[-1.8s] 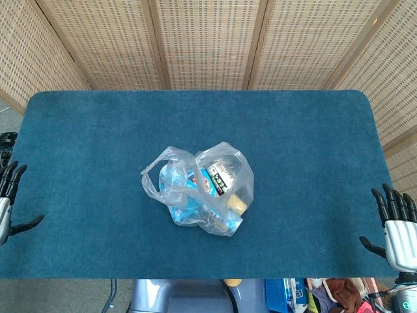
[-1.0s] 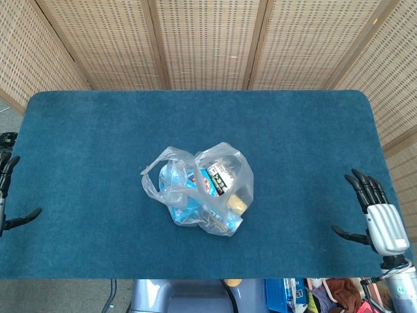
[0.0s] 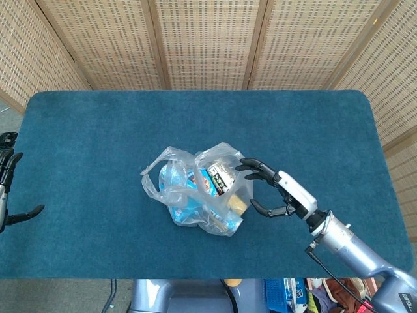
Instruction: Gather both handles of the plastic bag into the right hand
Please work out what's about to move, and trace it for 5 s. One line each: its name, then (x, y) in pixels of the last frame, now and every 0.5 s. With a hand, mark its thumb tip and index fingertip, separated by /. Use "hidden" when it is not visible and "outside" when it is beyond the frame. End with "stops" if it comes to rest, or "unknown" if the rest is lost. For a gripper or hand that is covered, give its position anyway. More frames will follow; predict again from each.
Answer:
left robot hand: (43, 206)/(22, 154) (44, 206)/(23, 153) (44, 205)/(23, 153) (44, 205)/(23, 153) (45, 204)/(24, 153) (48, 203)/(28, 151) (63, 195)/(50, 145) (104, 186)/(107, 143) (138, 180)/(151, 146) (145, 179)/(163, 153) (145, 178)/(166, 158)
right robot hand: (251, 200)/(240, 160) (236, 194)/(223, 158) (218, 196)/(206, 163) (200, 204)/(191, 169) (186, 196)/(179, 166) (187, 186)/(180, 180) (195, 181)/(194, 196) (200, 180)/(201, 198) (199, 182)/(196, 192) (195, 186)/(191, 188) (195, 185)/(192, 186)

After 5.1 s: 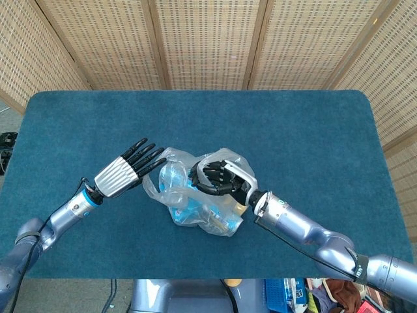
left robot hand: (145, 177)/(166, 159) (140, 181)/(161, 162) (147, 180)/(167, 161) (160, 174)/(175, 154) (166, 171)/(179, 154) (167, 166)/(177, 155) (164, 157)/(170, 152) (162, 151)/(165, 136) (159, 146)/(153, 112) (157, 140)/(145, 100) (154, 135)/(138, 90)
right robot hand: (195, 185)/(193, 186) (197, 183)/(194, 184) (198, 182)/(195, 184) (200, 181)/(196, 183) (201, 182)/(197, 184) (200, 183)/(196, 186) (199, 184)/(195, 187) (199, 185)/(194, 188) (200, 186)/(195, 189) (201, 185)/(195, 187) (204, 175)/(196, 173)

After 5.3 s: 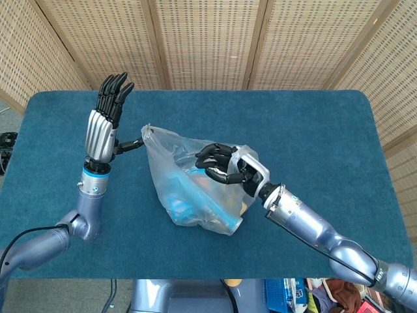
left robot hand: (152, 131)/(134, 83) (152, 132)/(137, 85) (163, 133)/(156, 85) (179, 135)/(175, 86) (191, 138)/(190, 87) (195, 139)/(197, 88) (197, 140)/(201, 88) (198, 140)/(202, 87) (197, 139)/(201, 86) (192, 137)/(194, 84) (168, 128)/(163, 72)
right robot hand: (205, 170)/(196, 166) (204, 168)/(192, 156) (196, 168)/(183, 155) (193, 161)/(183, 143) (193, 158)/(186, 135) (192, 159)/(185, 136) (185, 159)/(177, 137) (180, 164)/(170, 142) (179, 168)/(169, 147) (181, 170)/(172, 148) (184, 168)/(175, 146)

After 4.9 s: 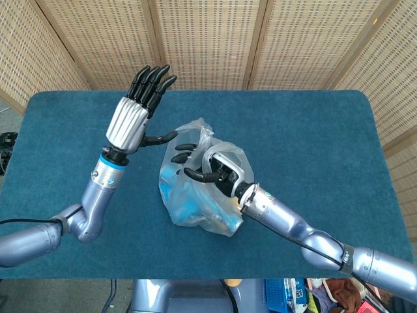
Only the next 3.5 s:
left robot hand: (177, 132)/(176, 77) (129, 114)/(110, 54) (83, 111)/(50, 50) (58, 117)/(17, 58) (46, 130)/(4, 76) (40, 164)/(3, 114) (40, 192)/(7, 146) (44, 195)/(18, 151)
right robot hand: (184, 170)/(175, 148) (183, 160)/(174, 137) (181, 150)/(173, 127) (180, 148)/(176, 133) (182, 148)/(184, 162) (193, 140)/(206, 164) (198, 142)/(225, 166) (196, 145)/(229, 168)

